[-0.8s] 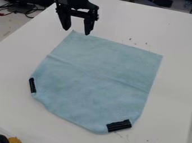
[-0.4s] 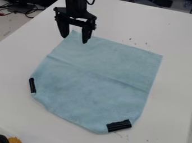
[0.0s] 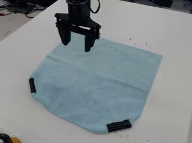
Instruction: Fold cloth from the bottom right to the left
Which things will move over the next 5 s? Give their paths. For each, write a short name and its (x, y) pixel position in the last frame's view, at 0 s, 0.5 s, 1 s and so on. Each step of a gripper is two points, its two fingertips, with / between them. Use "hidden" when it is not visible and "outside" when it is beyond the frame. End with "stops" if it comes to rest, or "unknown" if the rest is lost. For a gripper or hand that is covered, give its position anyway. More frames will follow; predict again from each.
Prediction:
light blue cloth: (95, 80) (95, 80) (95, 80) (95, 80) (95, 80) (95, 80) (95, 80) (94, 79) (89, 74) (85, 68) (82, 65)
black robot gripper: (65, 45)/(87, 52) (84, 72)/(108, 79) (98, 96)/(124, 105) (107, 116)/(136, 124) (111, 132)/(140, 139) (112, 133)/(132, 138) (114, 133)/(125, 136) (113, 125)/(120, 127) (103, 105)/(109, 106) (76, 59)/(81, 59) (60, 51)/(65, 50)

